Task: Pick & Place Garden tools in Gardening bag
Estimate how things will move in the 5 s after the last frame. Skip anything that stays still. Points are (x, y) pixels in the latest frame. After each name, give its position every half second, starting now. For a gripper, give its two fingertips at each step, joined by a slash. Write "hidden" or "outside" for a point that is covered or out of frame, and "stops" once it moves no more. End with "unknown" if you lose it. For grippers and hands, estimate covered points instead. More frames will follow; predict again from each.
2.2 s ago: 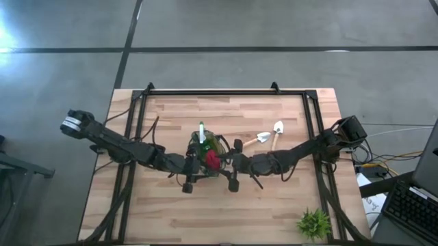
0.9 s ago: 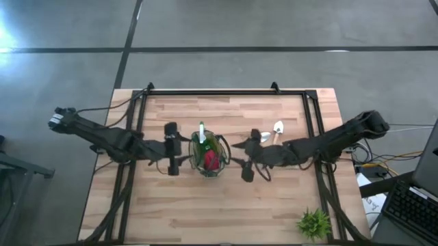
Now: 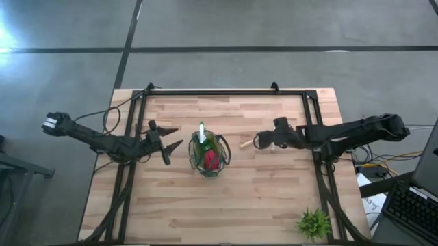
wide trowel with wooden handle: (276, 135) (276, 135) (276, 133) (275, 132) (274, 131) (270, 114) (244, 114) (215, 123) (200, 133) (199, 133) (203, 126)
robot's left gripper: (178, 130)/(183, 140) (178, 128)/(183, 140) (178, 127)/(183, 139) (178, 127)/(183, 139) (178, 127)/(183, 139) (177, 126)/(183, 138) (179, 126)/(183, 138) (191, 124)/(191, 136) (199, 128)/(197, 140) (202, 130)/(199, 142) (197, 124)/(194, 137)
robot's right gripper: (259, 135)/(265, 134) (270, 137)/(278, 138) (271, 146)/(280, 148) (276, 146)/(279, 147) (276, 145)/(278, 145) (272, 130)/(274, 130) (253, 124)/(255, 122) (219, 138)/(220, 136) (210, 143)/(210, 141) (210, 143)/(210, 141) (212, 138)/(213, 136)

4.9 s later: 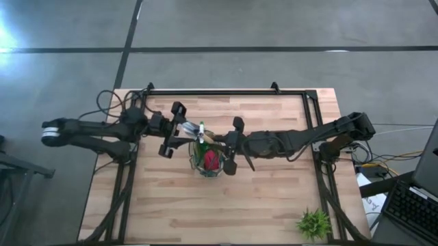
wide trowel with wooden handle: (198, 133) (207, 118) (209, 114) (208, 113) (209, 114) (209, 115) (201, 117) (181, 131) (183, 148) (185, 158) (190, 162)
robot's left gripper: (197, 126)/(193, 139) (197, 110)/(198, 122) (198, 100)/(201, 111) (202, 102)/(202, 114) (205, 104)/(205, 105) (205, 105)/(205, 105) (200, 110)/(200, 110) (184, 129)/(184, 129) (184, 148)/(184, 149) (185, 157)/(185, 157) (192, 162)/(192, 162)
robot's right gripper: (210, 143)/(211, 141) (221, 121)/(222, 119) (221, 120)/(222, 119) (219, 122)/(220, 120) (219, 122)/(221, 120) (220, 122)/(224, 118) (236, 116)/(249, 110) (244, 112)/(256, 106) (255, 114)/(265, 108) stops

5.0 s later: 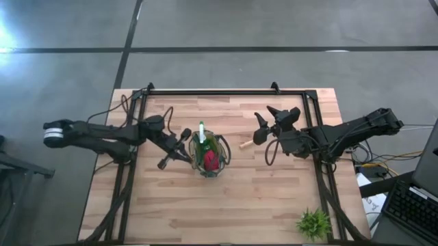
robot's left gripper: (193, 162)/(193, 162) (196, 166)/(196, 167) (196, 165)/(195, 167) (200, 161)/(195, 166) (200, 158)/(193, 168) (194, 135)/(187, 147) (180, 99)/(184, 111) stops
robot's right gripper: (257, 113)/(266, 107) (257, 113)/(266, 107) (257, 113)/(266, 107) (256, 113)/(266, 107) (256, 113)/(266, 108) (251, 120)/(259, 114) (252, 136)/(259, 134) (249, 145)/(253, 139) (254, 147)/(254, 138) (253, 146)/(253, 140) (253, 147)/(253, 143)

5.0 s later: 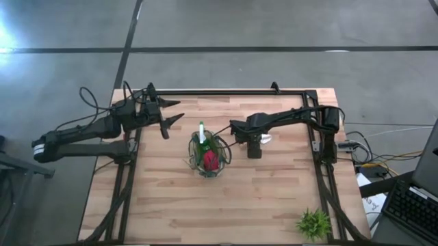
narrow trowel with wooden handle: (257, 139) (258, 137) (258, 124) (234, 126) (226, 135) (224, 135) (223, 131) (223, 124) (221, 118) stops
robot's left gripper: (180, 102)/(184, 113) (181, 102)/(184, 113) (189, 108)/(191, 118) (194, 108)/(188, 116) (213, 128)/(204, 133) (217, 129)/(207, 134) (220, 122)/(211, 126) (219, 113)/(209, 116) (222, 112)/(212, 113) (222, 108)/(212, 110) (220, 107)/(215, 108)
robot's right gripper: (253, 147)/(253, 143) (251, 139)/(252, 138) (241, 113)/(242, 111) (233, 124)/(234, 121) (226, 136)/(226, 133) (223, 137)/(223, 135) (220, 132)/(221, 130) (221, 126)/(222, 123) (219, 120)/(220, 118) (215, 119)/(216, 117) (215, 125)/(216, 122)

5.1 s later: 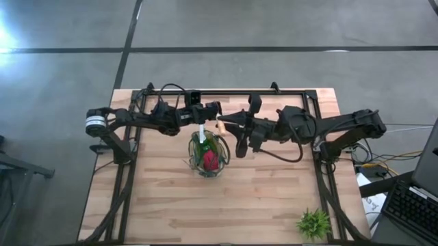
narrow trowel with wooden handle: (220, 120) (223, 121) (223, 121) (223, 121) (221, 118) (209, 107) (201, 110) (208, 124) (216, 135) (218, 139) (218, 142)
robot's left gripper: (219, 108)/(215, 108) (216, 109)/(215, 109) (213, 107)/(213, 107) (210, 109)/(210, 109) (213, 110)/(213, 110) (201, 102)/(201, 102) (197, 105)/(197, 105) (205, 123)/(205, 123) (216, 131)/(216, 131) (216, 138)/(216, 138) (219, 143)/(219, 143)
robot's right gripper: (215, 127)/(216, 125) (215, 128)/(216, 124) (226, 113)/(233, 100) (247, 108)/(259, 97) (250, 126)/(257, 115) (254, 130)/(260, 121) (255, 129)/(262, 121) (264, 129)/(272, 121) (269, 130)/(276, 123) stops

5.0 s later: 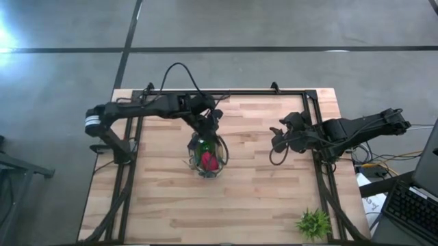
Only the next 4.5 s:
robot's left gripper: (219, 143)/(219, 143) (219, 147)/(219, 147) (220, 146)/(219, 148) (220, 141)/(215, 151) (207, 119)/(205, 133) (186, 113)/(186, 114) (178, 118)/(178, 118) (180, 124)/(180, 124) (181, 131)/(181, 132) (178, 141)/(178, 142)
robot's right gripper: (271, 128)/(279, 122) (271, 128)/(279, 121) (270, 127)/(278, 121) (270, 127)/(278, 121) (271, 126)/(279, 120) (279, 126)/(279, 126) (281, 136)/(281, 136) (273, 144)/(273, 144) stops

